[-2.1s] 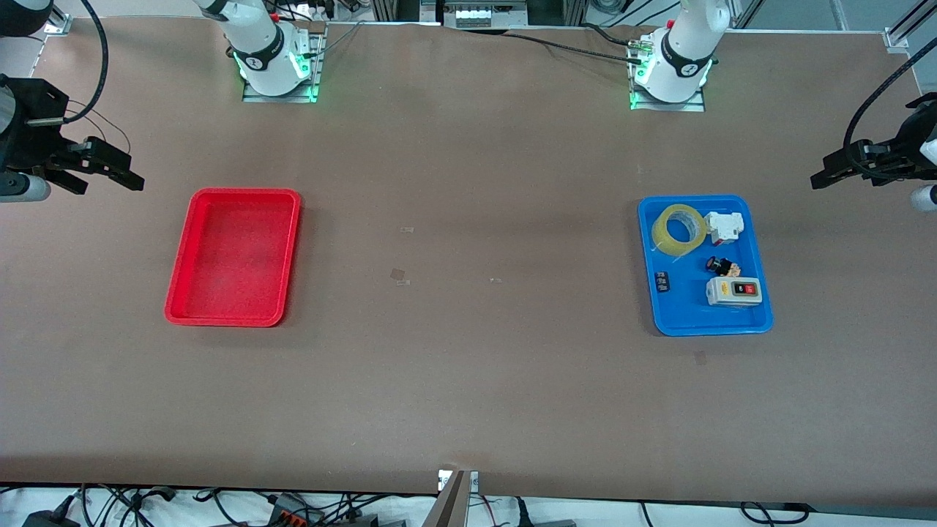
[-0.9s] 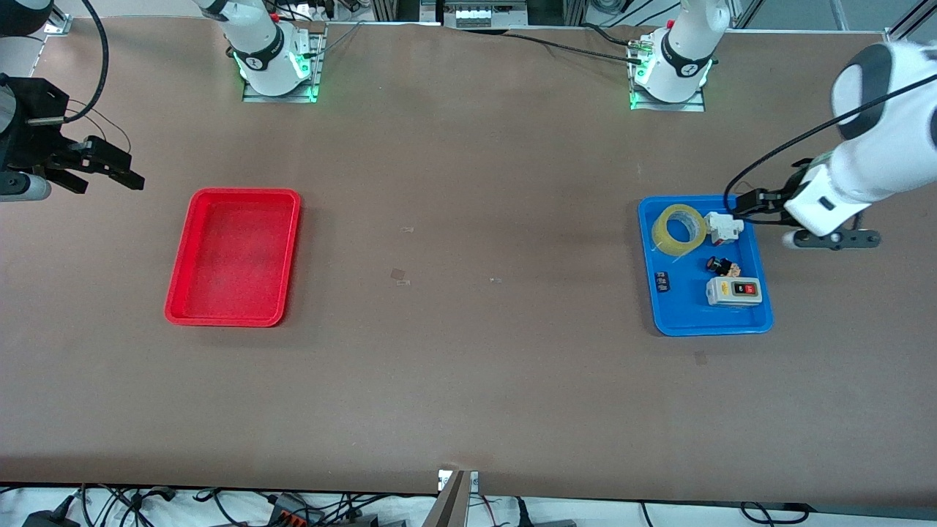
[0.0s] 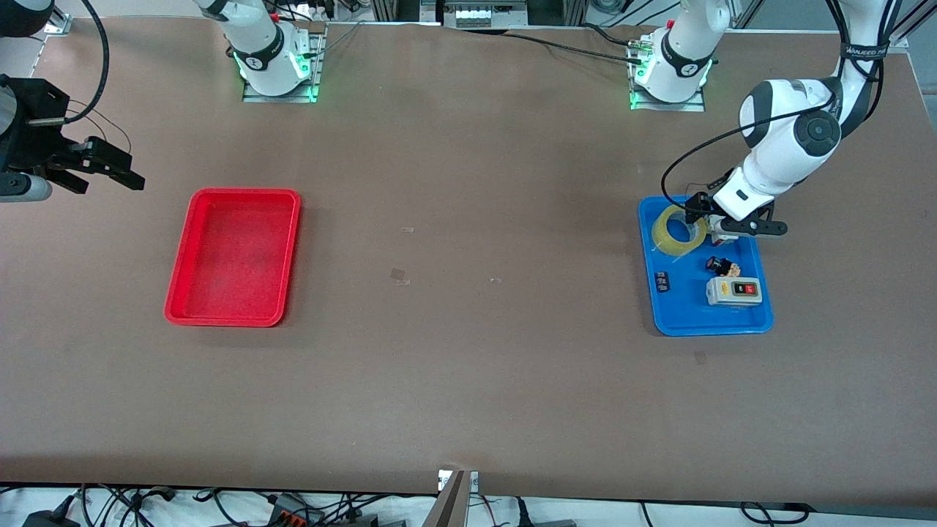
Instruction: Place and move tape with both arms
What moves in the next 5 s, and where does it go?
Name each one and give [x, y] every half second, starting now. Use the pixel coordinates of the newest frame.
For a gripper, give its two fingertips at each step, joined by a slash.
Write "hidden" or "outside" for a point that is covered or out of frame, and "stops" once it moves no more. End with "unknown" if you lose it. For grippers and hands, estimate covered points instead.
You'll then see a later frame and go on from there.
yellow tape roll: [678, 230] [678, 230] [676, 230] [597, 236] [519, 241] [455, 246] stops
robot's left gripper: [691, 219]/[729, 221] [686, 220]/[720, 222] [697, 225]/[706, 225] [702, 228]/[711, 228] [560, 234]/[568, 230] [464, 232]/[469, 228] [469, 252]/[500, 230] [577, 253]/[615, 229] [706, 213]/[751, 198] [800, 183]/[853, 180] [807, 182]/[866, 194]
robot's right gripper: [77, 184]/[133, 182] [78, 185]/[134, 183] [78, 185]/[134, 183] [79, 185]/[134, 183] [78, 185]/[134, 183] [80, 186]/[136, 184] [99, 195]/[152, 192] [157, 204]/[208, 195] [276, 234]/[321, 220] [356, 237]/[398, 233] [400, 242]/[439, 243]

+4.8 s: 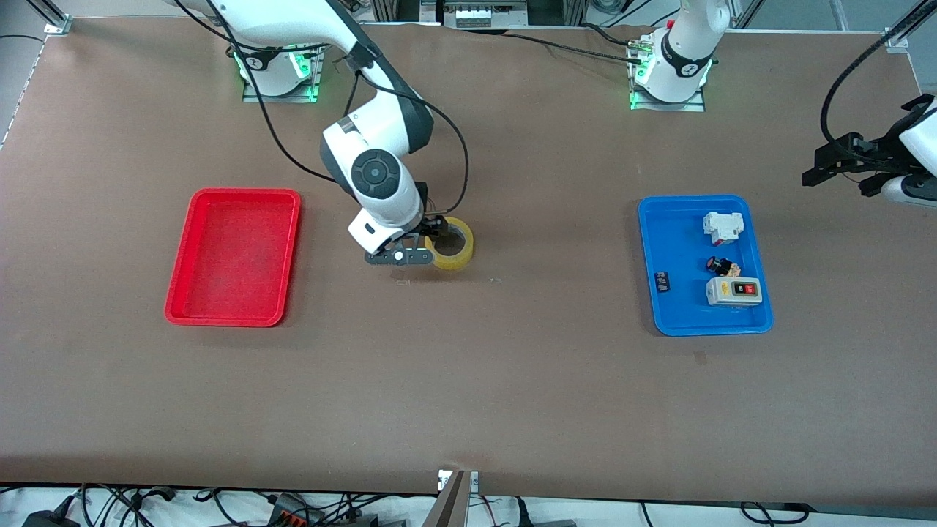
yellow tape roll: [449, 243] [449, 243] [449, 243] [445, 252] [351, 255] [257, 258] [238, 251] stops
robot's right gripper: [392, 236]/[432, 236] [406, 243]/[444, 244] [410, 244]/[441, 245] [421, 251]/[431, 251] [317, 267]/[328, 268] [212, 264]/[221, 264] [209, 249]/[219, 250] [197, 248]/[224, 248] [109, 237]/[162, 237] [64, 227]/[124, 228] [65, 240]/[123, 242]

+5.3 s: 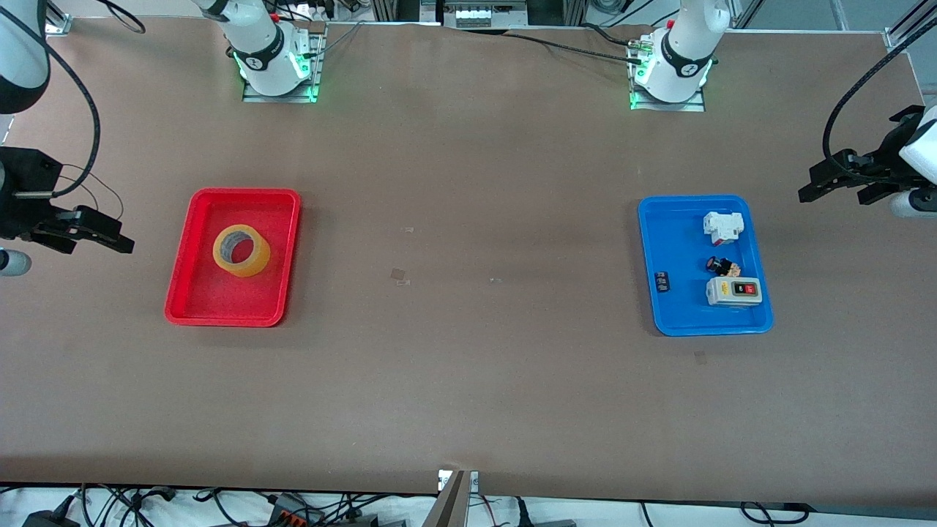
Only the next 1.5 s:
robot's right gripper: [64, 243]/[122, 244] [79, 200]/[134, 201] stops

